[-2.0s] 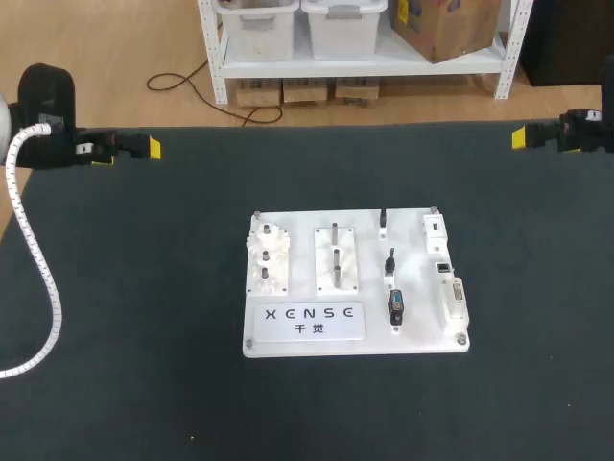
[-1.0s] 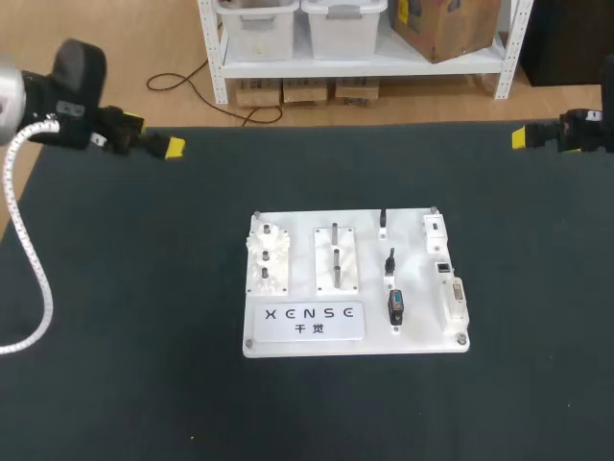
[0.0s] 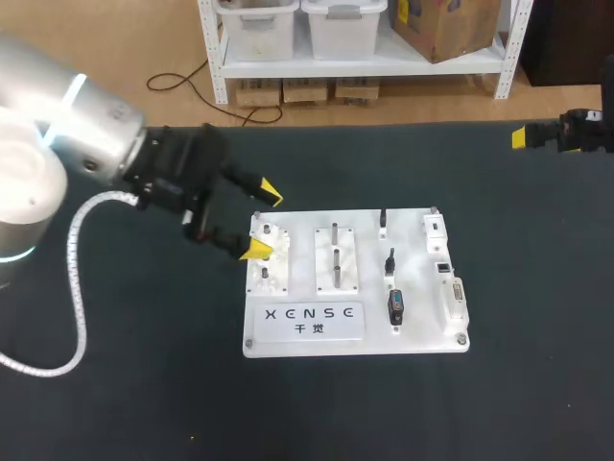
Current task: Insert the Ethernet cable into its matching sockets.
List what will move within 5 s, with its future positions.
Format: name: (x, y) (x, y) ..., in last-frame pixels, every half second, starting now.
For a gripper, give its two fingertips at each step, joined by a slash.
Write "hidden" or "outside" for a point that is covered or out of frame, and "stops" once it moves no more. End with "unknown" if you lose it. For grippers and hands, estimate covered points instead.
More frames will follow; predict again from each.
robot's left gripper: (276, 203)/(268, 251) (300, 206)/(299, 250) (305, 223)/(310, 270) (304, 230)/(308, 278) stops
robot's right gripper: (516, 143)/(558, 146) (516, 143)/(558, 146) (516, 143)/(558, 146) (516, 143)/(558, 146) (516, 143)/(558, 146) (462, 149)/(506, 155) (396, 172)/(449, 179) (374, 208)/(434, 218) (361, 247)/(425, 248) (363, 253)/(425, 250) (364, 257)/(425, 256)

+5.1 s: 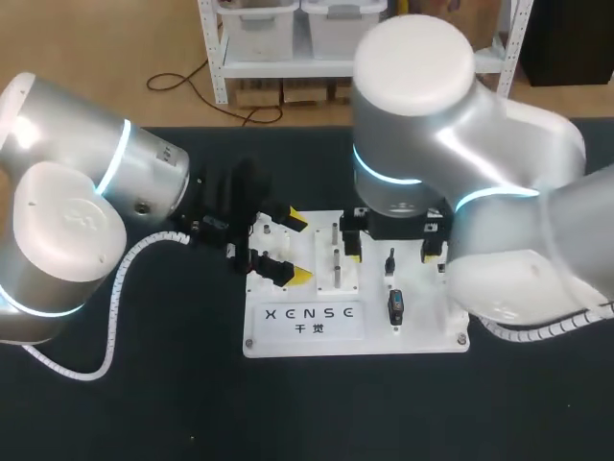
black Ethernet cable plug: (390, 263) (390, 263) (390, 262) (392, 241) (428, 230) (435, 238) (442, 246) (449, 251) stops
robot's right gripper: (363, 258)/(424, 258) (367, 264)/(415, 263) (387, 263)/(395, 263) (389, 242)/(397, 241) (423, 231)/(432, 231) (444, 244)/(453, 243) (446, 254)/(454, 254) (442, 253)/(451, 253) (445, 253)/(453, 253) (447, 253)/(456, 253) (441, 254)/(450, 254)

